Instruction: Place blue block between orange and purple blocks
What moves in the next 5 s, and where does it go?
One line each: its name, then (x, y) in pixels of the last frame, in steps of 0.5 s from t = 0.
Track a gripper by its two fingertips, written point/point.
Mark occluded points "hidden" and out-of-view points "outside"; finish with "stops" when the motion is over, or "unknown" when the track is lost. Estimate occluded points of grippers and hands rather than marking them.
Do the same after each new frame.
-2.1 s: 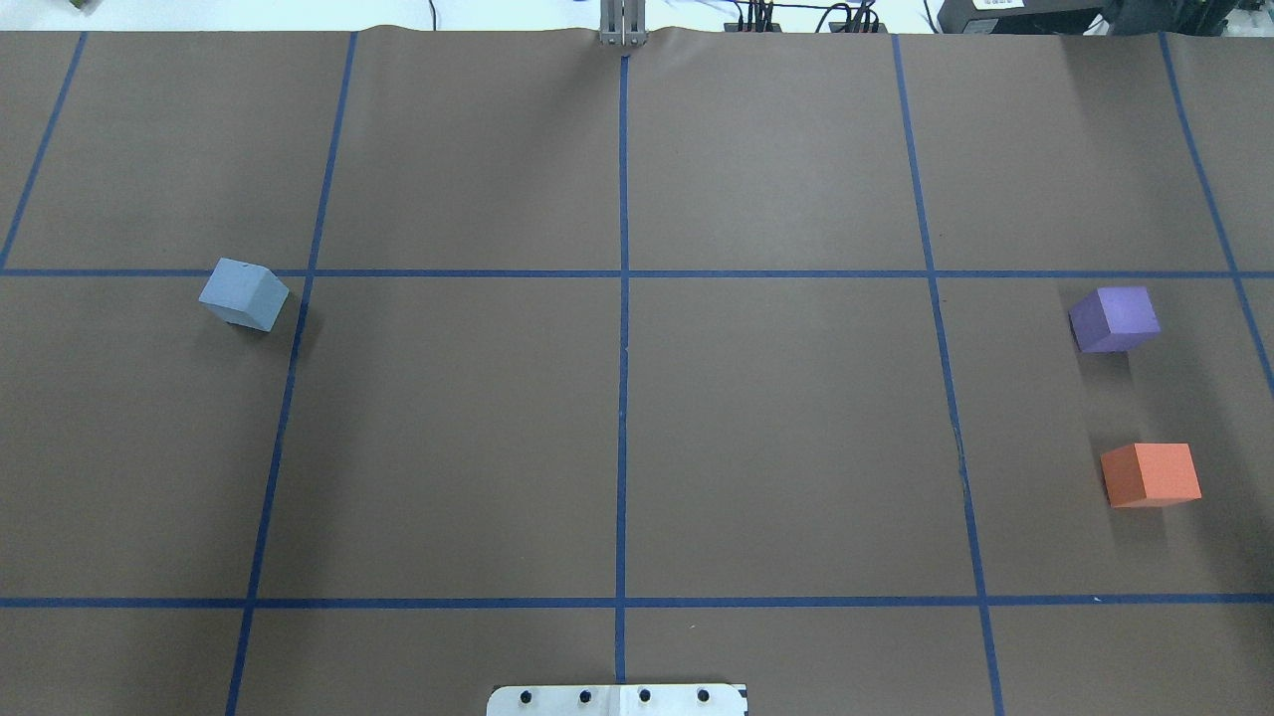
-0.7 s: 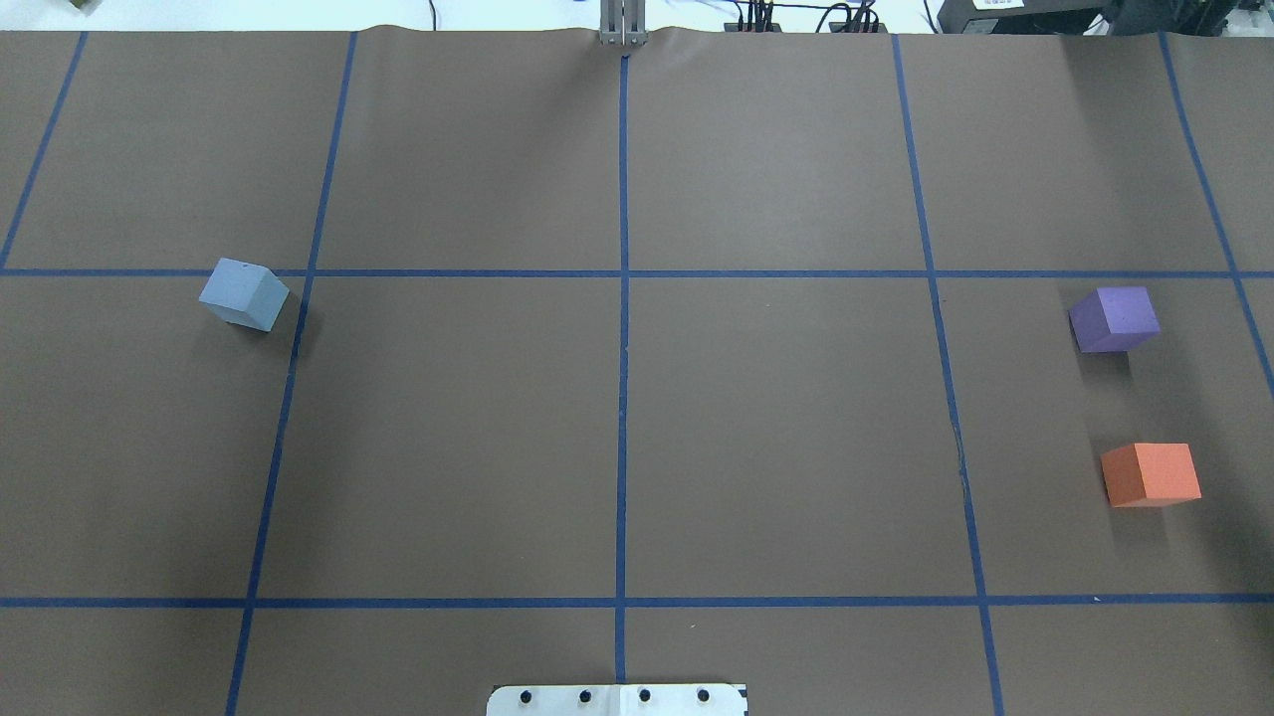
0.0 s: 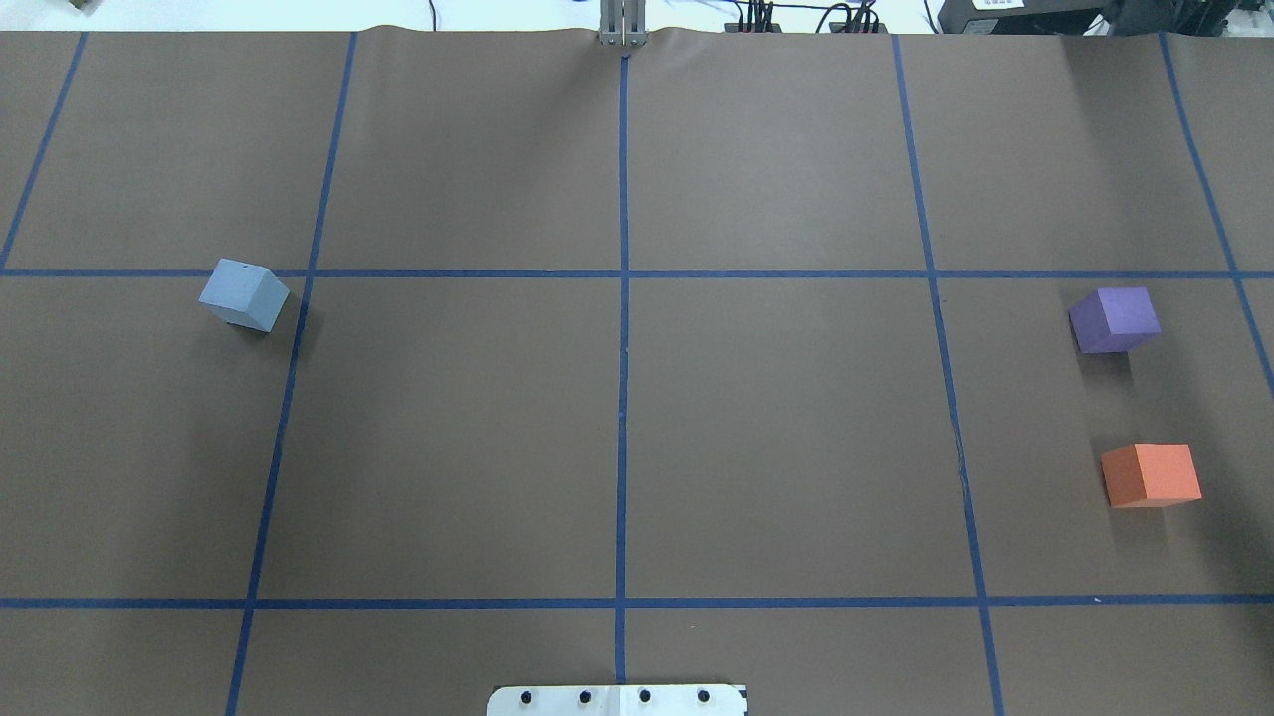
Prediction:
light blue block: (245, 294) (245, 294) (250, 297) (256, 300) (280, 306) (403, 330) (526, 354) (604, 365) (620, 359) stops
robot's left gripper: outside/(31, 249) (119, 265)/(191, 291) (187, 264)/(255, 285) (205, 283)/(268, 302) (238, 303)/(279, 314) (346, 285)/(392, 282) (526, 353)/(575, 346) (594, 369)/(642, 364) (589, 365)/(655, 359) (540, 324)/(618, 326) (262, 229)/(340, 249)
robot's right gripper: outside outside outside outside outside outside outside outside outside outside (1200, 254)/(1268, 236)

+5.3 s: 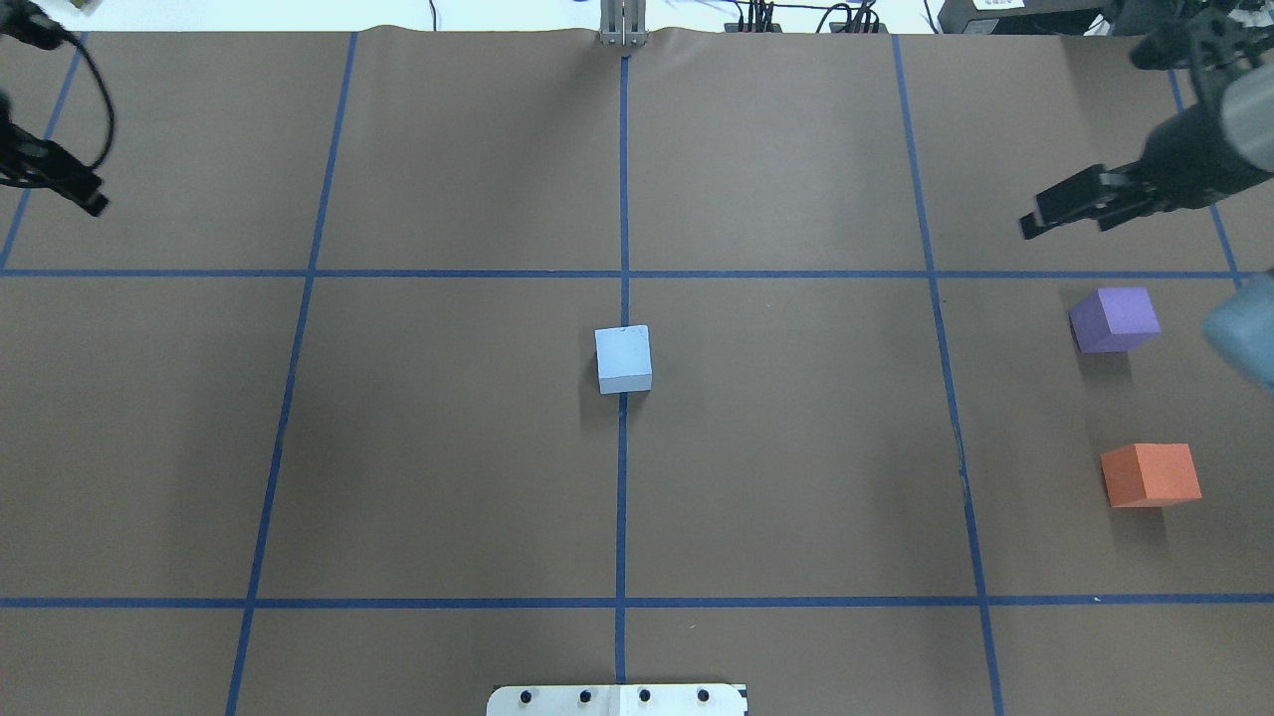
light blue block: (623, 358) (623, 358) (623, 358) (623, 358) (623, 358) (628, 357) (697, 333) (873, 304) (1014, 304) (1100, 328) (1145, 349)
robot's left gripper: (22, 170)/(100, 203) outside outside outside outside outside outside outside outside stops
robot's right gripper: (1029, 233)/(1098, 225) (777, 299)/(853, 294) (629, 320)/(709, 311) (587, 335)/(663, 323) (585, 360)/(657, 349) (594, 365)/(646, 357) (650, 341)/(699, 336) (841, 294)/(891, 286) (1042, 313)/(1094, 309) (1107, 342)/(1156, 340) (1107, 347)/(1152, 352)

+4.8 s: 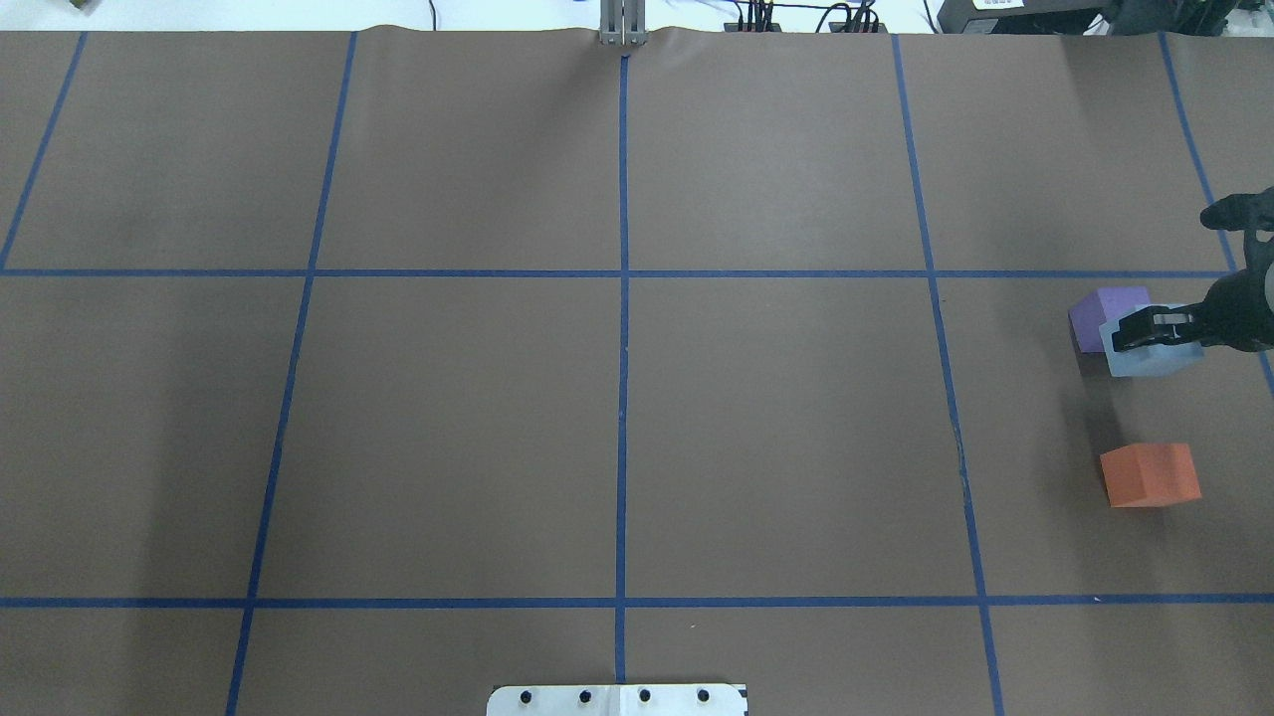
light blue block: (1151, 342) (1137, 359) (1123, 376) stops
robot's right gripper: (1108, 345)/(1154, 347) (1096, 364)/(1140, 369) (1081, 380)/(1127, 384) (1084, 381)/(1154, 381) (1152, 344)/(1224, 339) outside outside outside outside stops

